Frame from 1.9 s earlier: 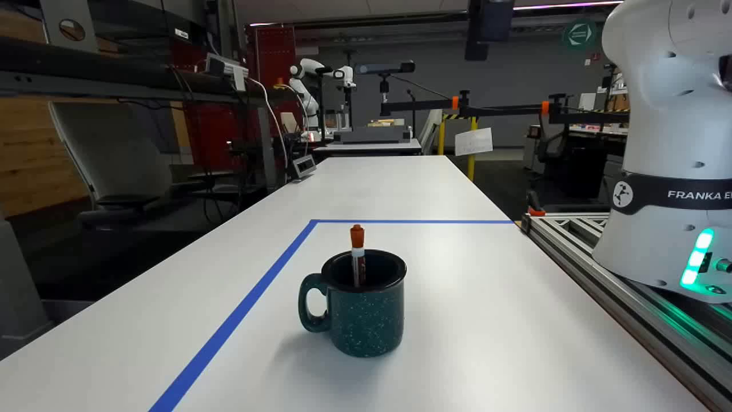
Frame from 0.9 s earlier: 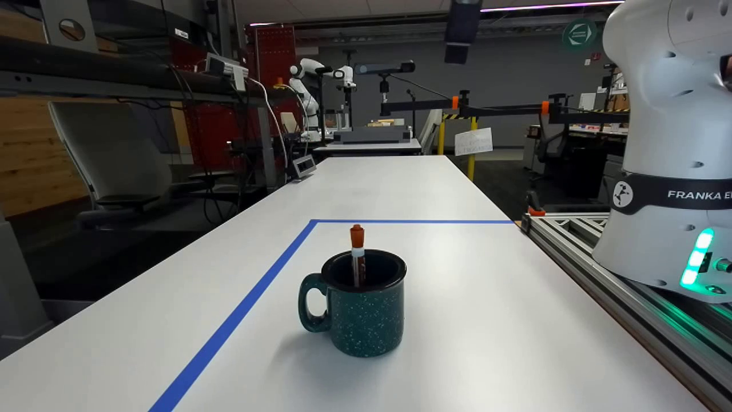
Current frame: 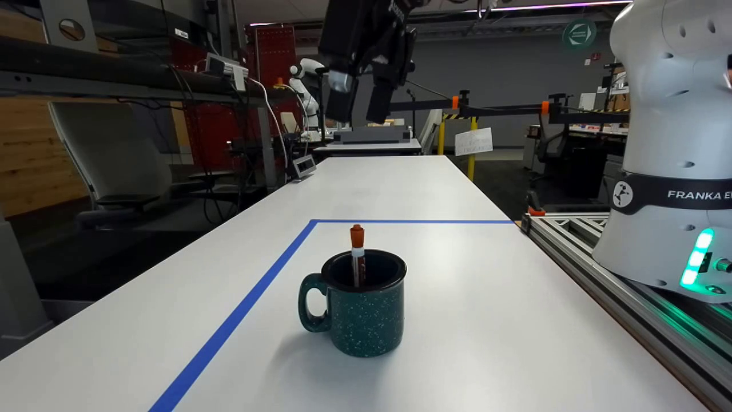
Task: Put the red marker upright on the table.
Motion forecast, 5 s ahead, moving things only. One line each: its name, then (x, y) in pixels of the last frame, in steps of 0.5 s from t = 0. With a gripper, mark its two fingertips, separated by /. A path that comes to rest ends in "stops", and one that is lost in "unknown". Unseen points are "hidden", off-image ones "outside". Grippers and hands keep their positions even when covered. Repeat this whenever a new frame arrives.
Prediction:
red marker: (359, 274) (359, 274) (359, 274) (359, 274) (359, 274) (359, 274) (359, 274) (361, 275) (363, 276) (361, 266) (356, 209)
gripper: (372, 122)/(339, 122) (367, 152)/(329, 166) (375, 175)/(338, 196) (380, 197)/(343, 221) (379, 214)/(343, 239) (383, 224)/(348, 250) (380, 226)/(343, 251) (370, 236)/(347, 252) (361, 244)/(353, 249) (359, 249)/(350, 254) (354, 184)/(344, 187)

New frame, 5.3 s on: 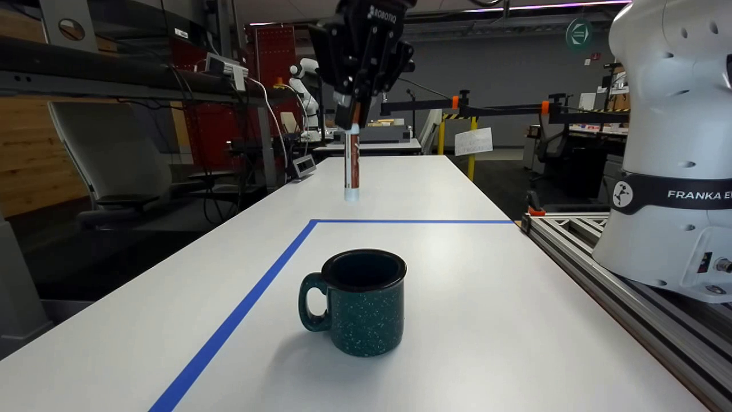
red marker: (352, 150) (351, 136) (348, 171) (354, 202) (360, 228) (364, 246) stops
gripper: (354, 127)/(343, 127) (354, 112)/(344, 112) (351, 149)/(341, 150) (354, 189)/(345, 191) (360, 212)/(351, 215) (366, 226)/(357, 229) (366, 228)/(357, 232) (375, 221)/(344, 231) (375, 217)/(333, 229) (374, 189)/(329, 204) (391, 152)/(368, 176)

